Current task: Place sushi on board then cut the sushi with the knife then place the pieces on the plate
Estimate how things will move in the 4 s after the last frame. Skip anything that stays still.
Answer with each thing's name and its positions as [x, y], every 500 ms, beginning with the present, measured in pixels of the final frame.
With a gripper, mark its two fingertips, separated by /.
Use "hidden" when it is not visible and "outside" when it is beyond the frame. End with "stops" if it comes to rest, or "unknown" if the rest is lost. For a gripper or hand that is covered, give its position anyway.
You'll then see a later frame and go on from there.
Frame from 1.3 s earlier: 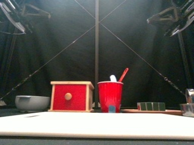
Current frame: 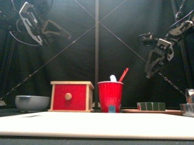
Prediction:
green toy sushi roll: [151, 107] [151, 107] [151, 107] [151, 107] [151, 107] [149, 97] [147, 87] [148, 76] [147, 74]
left gripper: [71, 36]/[69, 39] [71, 37]/[70, 40] [71, 38]/[69, 41] [70, 40]/[69, 43] [69, 42]/[68, 45] [69, 42]/[68, 45] [69, 42]/[67, 45] [66, 46]/[65, 48] [65, 48]/[63, 51]
right gripper: [147, 77]/[149, 78] [151, 93]/[151, 92] [154, 105]/[151, 103] [154, 110]/[151, 108] [153, 110]/[151, 109] [150, 98]/[148, 97] [147, 86]/[147, 86] [145, 75]/[148, 76] [142, 71]/[147, 73]

